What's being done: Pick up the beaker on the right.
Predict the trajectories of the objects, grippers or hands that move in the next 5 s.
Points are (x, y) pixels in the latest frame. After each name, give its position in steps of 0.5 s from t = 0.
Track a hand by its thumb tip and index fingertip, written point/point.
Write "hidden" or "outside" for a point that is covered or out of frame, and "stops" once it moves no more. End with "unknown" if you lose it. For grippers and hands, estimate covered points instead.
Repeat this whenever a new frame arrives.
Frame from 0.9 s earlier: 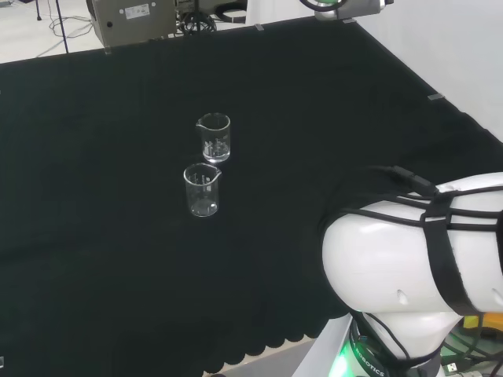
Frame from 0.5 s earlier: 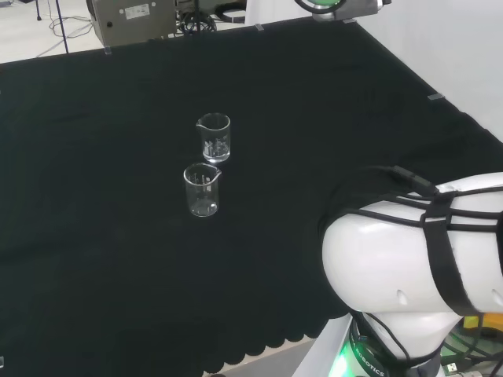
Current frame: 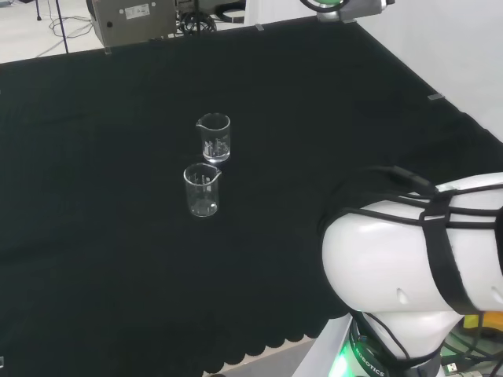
white and black robot hand: outside outside outside outside (271, 38)/(277, 21) (260, 55)/(264, 36) (241, 83)/(243, 57) (234, 102)/(232, 71) (230, 112)/(226, 79) (230, 121)/(225, 90) (229, 129)/(225, 97)

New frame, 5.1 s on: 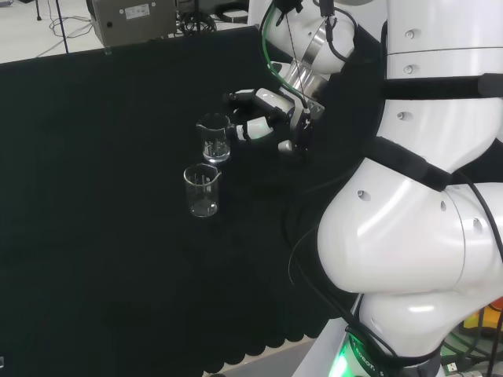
clear glass beaker with liquid: (215, 137) (215, 137) (215, 137) (215, 137) (215, 137) (214, 138) (214, 138) (214, 138) (217, 134) (223, 123) (229, 112)
white and black robot hand: (229, 130)/(225, 98) (222, 137)/(220, 103) (218, 139)/(216, 106) (214, 142)/(211, 109) (210, 143)/(208, 110) (208, 143)/(206, 112) (206, 145)/(204, 116) (206, 147)/(204, 121) (208, 144)/(207, 118) (214, 133)/(212, 106) (219, 123)/(218, 95)

